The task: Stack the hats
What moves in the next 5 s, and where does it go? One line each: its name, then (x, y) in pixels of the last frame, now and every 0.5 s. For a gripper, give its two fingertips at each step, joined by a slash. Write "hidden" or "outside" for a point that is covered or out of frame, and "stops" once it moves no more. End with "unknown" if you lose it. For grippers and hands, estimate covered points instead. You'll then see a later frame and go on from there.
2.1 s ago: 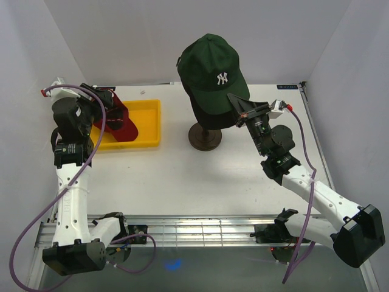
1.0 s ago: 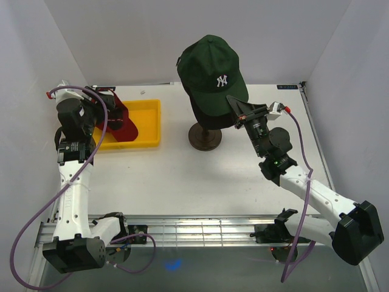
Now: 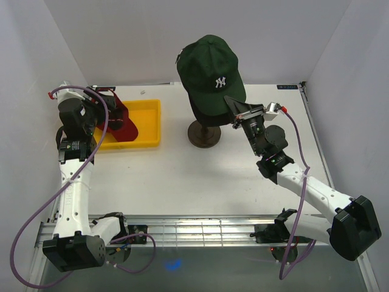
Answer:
green NY cap: (210, 74) (210, 72) (209, 72) (209, 72) (209, 74) (210, 75) (207, 72) (206, 65) stops
black cap: (209, 82) (208, 79) (208, 79) (208, 79) (208, 80) (208, 81) (207, 77) (205, 73) stops
mannequin head stand: (206, 92) (205, 89) (205, 89) (205, 89) (205, 89) (205, 89) (204, 86) stops
robot's left gripper: (101, 108)/(112, 97) (101, 108)/(112, 97) (101, 108)/(112, 97) (101, 110)/(112, 99) (101, 110)/(112, 99) (101, 110)/(112, 99) (101, 110)/(112, 99) (103, 109)/(114, 99) (94, 116)/(106, 104) (93, 125)/(106, 114) (102, 133)/(112, 126)
robot's right gripper: (224, 99)/(224, 99) (223, 98)/(223, 98) (223, 98)/(223, 98) (222, 99)/(222, 99) (222, 101)/(222, 101) (223, 103)/(223, 107) (226, 107)/(228, 114) (231, 139)/(237, 145) (224, 137)/(231, 140) (214, 147)/(221, 147) (207, 151)/(215, 149)

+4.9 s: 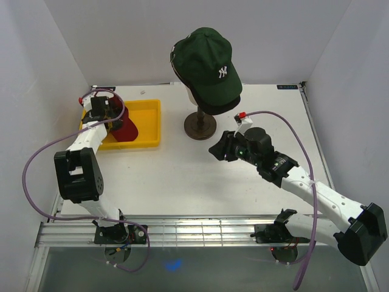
red LA cap: (115, 117) (114, 117) (114, 102) (114, 93) (119, 103) (128, 109) (134, 113) (135, 111) (133, 100) (138, 67) (174, 28)
robot's left gripper: (100, 133)/(112, 124) (108, 126)/(108, 126) (105, 111)/(105, 111) (102, 105)/(102, 105) (106, 118)/(106, 118) (114, 125)/(114, 125) (120, 127)/(120, 127) (118, 122)/(123, 120) (88, 63)/(105, 54) (74, 56)/(89, 45) (96, 73)/(109, 62)
robot's right gripper: (209, 149)/(217, 148) (201, 149)/(210, 147) (182, 142)/(192, 138) (154, 147)/(166, 135) (129, 162)/(139, 144) (125, 150)/(133, 135) (130, 138)/(133, 132) (133, 129)/(133, 129) (137, 120)/(137, 120) (155, 73)/(155, 73) (195, 22)/(195, 22)

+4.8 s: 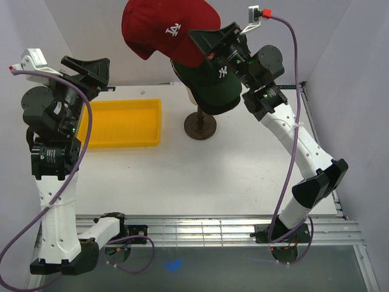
red LA cap: (170, 29) (183, 28) (208, 24) (207, 34) (207, 45) (207, 53) (208, 61) (208, 63) (207, 62) (205, 58) (205, 57)
black cap: (205, 72) (205, 72) (205, 72) (205, 72) (205, 72) (205, 72) (205, 73) (205, 73) (204, 71) (201, 67) (201, 66)
mannequin head stand: (202, 85) (202, 85) (202, 85) (202, 85) (202, 85) (202, 85) (202, 85) (202, 85) (200, 83) (197, 79) (197, 78)
robot's left gripper: (92, 70)/(106, 58) (97, 74)/(111, 63) (99, 75)/(113, 64) (100, 75)/(114, 64) (103, 76)/(116, 65) (105, 78)/(118, 68) (106, 80)/(119, 70) (110, 79)/(123, 70) (137, 52)/(149, 48) (146, 40)/(156, 39) (166, 38)/(175, 40)
robot's right gripper: (189, 31)/(189, 31) (206, 31)/(206, 31) (231, 29)/(231, 29) (229, 40)/(229, 40) (229, 54)/(229, 55) (230, 66)/(230, 66) (229, 76)/(229, 76) (228, 79)/(228, 79) (226, 76)/(226, 76) (225, 71)/(225, 71) (225, 68)/(225, 68)

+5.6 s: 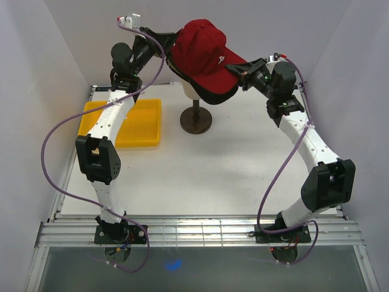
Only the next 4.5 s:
robot's left gripper: (175, 35)/(176, 35) (175, 34)/(175, 34) (174, 34)/(174, 34) (174, 34)/(174, 34) (172, 34)/(172, 34) (171, 34)/(171, 34) (162, 35)/(170, 33) (155, 33)/(167, 31) (133, 27)/(147, 23) (128, 65)/(143, 60)
robot's right gripper: (225, 68)/(225, 68) (225, 69)/(225, 69) (226, 71)/(226, 73) (227, 75)/(227, 81) (233, 84)/(234, 90) (235, 86)/(236, 93) (236, 85)/(237, 93) (237, 84)/(239, 91) (243, 82)/(245, 91) (260, 82)/(268, 94)

